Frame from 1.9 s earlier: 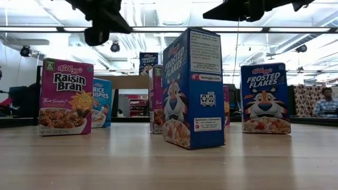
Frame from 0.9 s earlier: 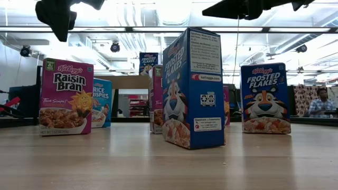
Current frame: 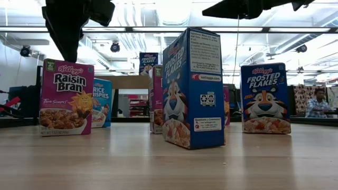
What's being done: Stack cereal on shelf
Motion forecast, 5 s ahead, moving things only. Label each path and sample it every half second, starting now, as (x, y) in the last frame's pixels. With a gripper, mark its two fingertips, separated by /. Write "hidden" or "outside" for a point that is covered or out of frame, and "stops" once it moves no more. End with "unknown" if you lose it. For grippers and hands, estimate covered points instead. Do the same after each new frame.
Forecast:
purple Raisin Bran box: (67, 98) (67, 97) (67, 97) (66, 97) (66, 97) (71, 79) (94, 39) (113, 29) (111, 50) (113, 57) (115, 63)
robot's left gripper: (71, 68)/(71, 64) (77, 57)/(78, 49) (72, 70)/(74, 63) (73, 72)/(74, 67) (65, 79)/(63, 76) (61, 73)/(57, 69) (95, 19)/(88, 16) (114, 21)/(111, 21) (111, 44)/(109, 43) (111, 49)/(108, 49) (113, 54)/(110, 55)
robot's right gripper: (202, 13)/(202, 13) (202, 13)/(202, 13) (202, 13)/(202, 13) (202, 13)/(202, 13) (202, 13)/(202, 13) (202, 15)/(202, 15) (203, 17)/(203, 17) (205, 23)/(205, 23) (204, 22)/(204, 22) (203, 17)/(203, 17) (202, 15)/(202, 15)

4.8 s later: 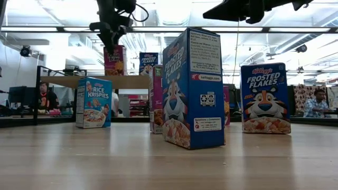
robot's left gripper: (114, 54)/(111, 54) (114, 57)/(111, 57) (114, 57)/(112, 57) (115, 57)/(112, 57) (116, 57)/(113, 57) (116, 56)/(113, 57) (117, 56)/(113, 57) (117, 55)/(113, 57) (116, 54)/(112, 55) (115, 46)/(112, 47) (114, 38)/(116, 33)

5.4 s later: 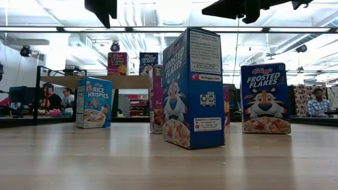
light blue Rice Krispies box: (93, 102) (93, 102) (93, 102) (93, 102) (93, 102) (93, 102) (93, 102) (93, 102) (93, 102) (93, 103) (91, 82)
robot's left gripper: (106, 27)/(111, 19) (80, 40)/(84, 31) (85, 46)/(90, 41) (78, 66)/(88, 64) (91, 71)/(102, 70) (91, 75)/(101, 75) (91, 81)/(101, 82) (89, 86)/(99, 87) (92, 86)/(100, 87) (93, 87)/(98, 87) (97, 66)/(96, 61)

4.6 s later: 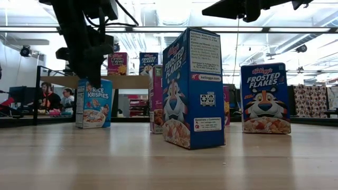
light blue Rice Krispies box: (93, 103) (92, 74) (97, 35) (91, 40) (85, 45) (85, 55) (87, 61) (87, 63) (87, 64) stops
robot's left gripper: (92, 87)/(98, 88) (100, 57)/(97, 51) (99, 14)/(95, 10) (91, 23)/(89, 23) (85, 34)/(83, 35) (86, 46)/(83, 46) (89, 52)/(86, 52) (91, 53)/(88, 53) (90, 57)/(87, 57) (90, 56)/(86, 57) (91, 52)/(88, 53)

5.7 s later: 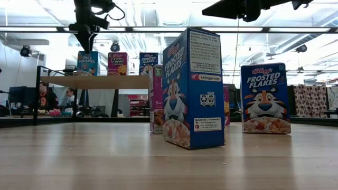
robot's left gripper: (90, 52)/(87, 53) (90, 48)/(88, 49) (90, 47)/(90, 46) (84, 67)/(84, 67) (83, 72)/(83, 72) (87, 72)/(87, 72) (83, 71)/(83, 71) (88, 72)/(88, 72) stops

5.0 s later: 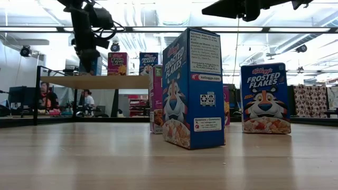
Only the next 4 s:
robot's left gripper: (88, 72)/(88, 72) (88, 71)/(88, 71) (94, 65)/(94, 65) (110, 33)/(110, 33) (111, 3)/(111, 3) (104, 11)/(104, 11) (104, 14)/(104, 14) stops
robot's right gripper: (201, 12)/(201, 12) (201, 12)/(201, 12) (201, 12)/(201, 12) (200, 2)/(200, 2) (199, 31)/(199, 31) (209, 67)/(209, 67) (211, 78)/(210, 80) (213, 84)/(210, 85) (215, 93)/(212, 93)

